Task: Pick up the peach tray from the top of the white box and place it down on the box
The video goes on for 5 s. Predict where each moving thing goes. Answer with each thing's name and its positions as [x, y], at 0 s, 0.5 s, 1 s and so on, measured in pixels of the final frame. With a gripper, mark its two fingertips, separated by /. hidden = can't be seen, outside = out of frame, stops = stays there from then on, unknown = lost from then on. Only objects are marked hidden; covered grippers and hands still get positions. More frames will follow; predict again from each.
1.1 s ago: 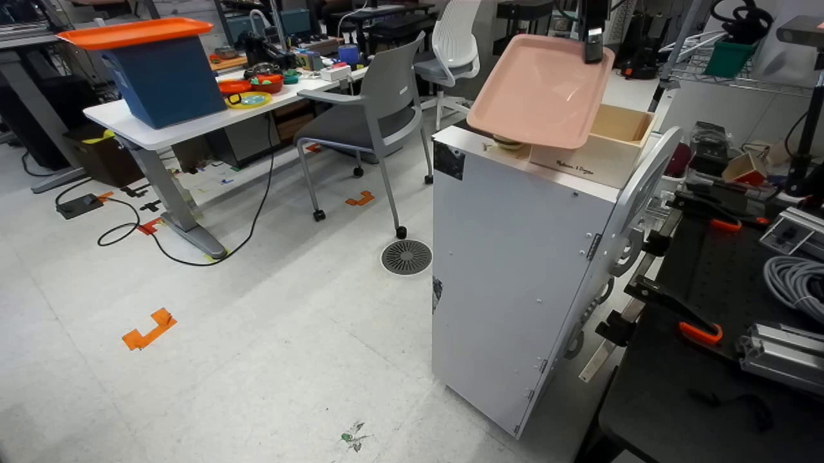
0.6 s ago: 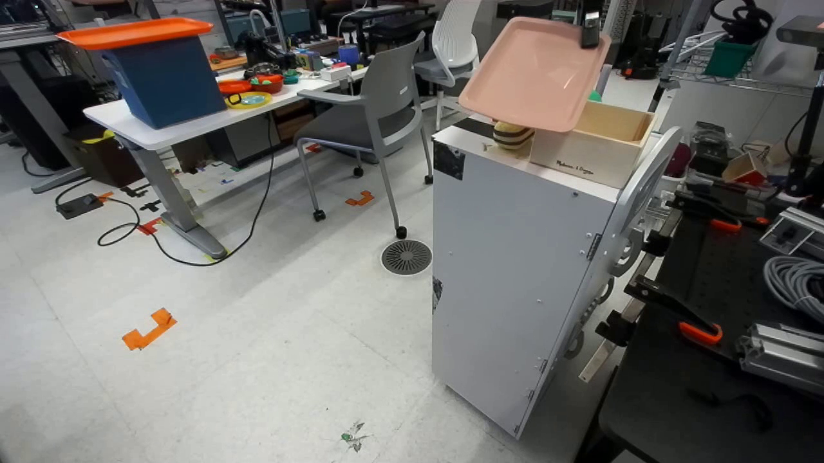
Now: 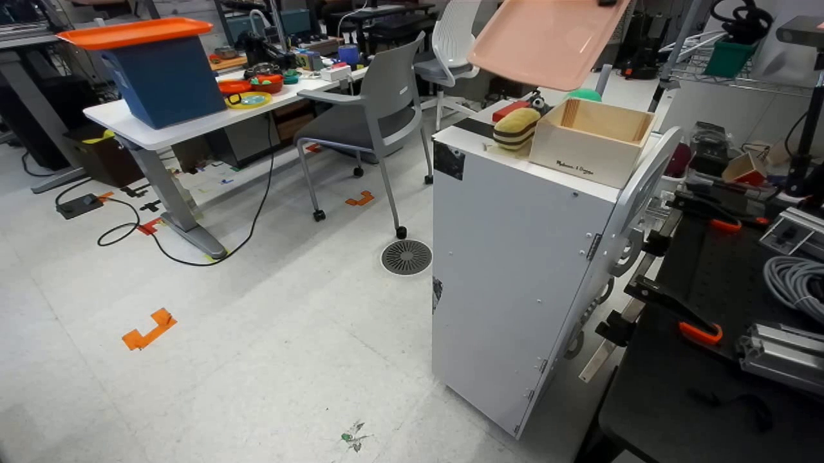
peach tray: [551, 27] [560, 28] [564, 28] [564, 20] [551, 3] [555, 4] [565, 10] [576, 16] [590, 26] [612, 56] [615, 65]
gripper: [608, 11]/[609, 8] [620, 4]/[620, 2] outside outside outside outside outside outside outside [682, 31]/[682, 30] [682, 44]/[682, 43]

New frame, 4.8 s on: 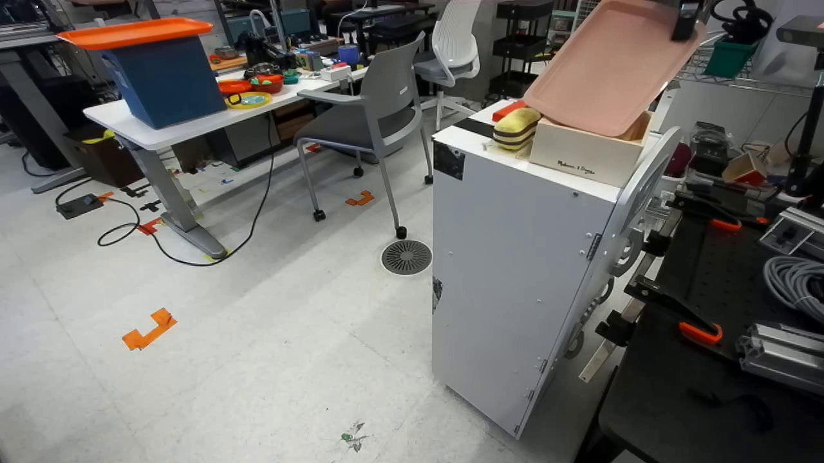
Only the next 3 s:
peach tray: [614, 64] [615, 66] [610, 96] [609, 104] stops
gripper: [682, 41]/[682, 40] [683, 45]/[683, 43] [685, 50]/[686, 43] [684, 39]/[684, 28] [695, 16]/[695, 10] outside outside

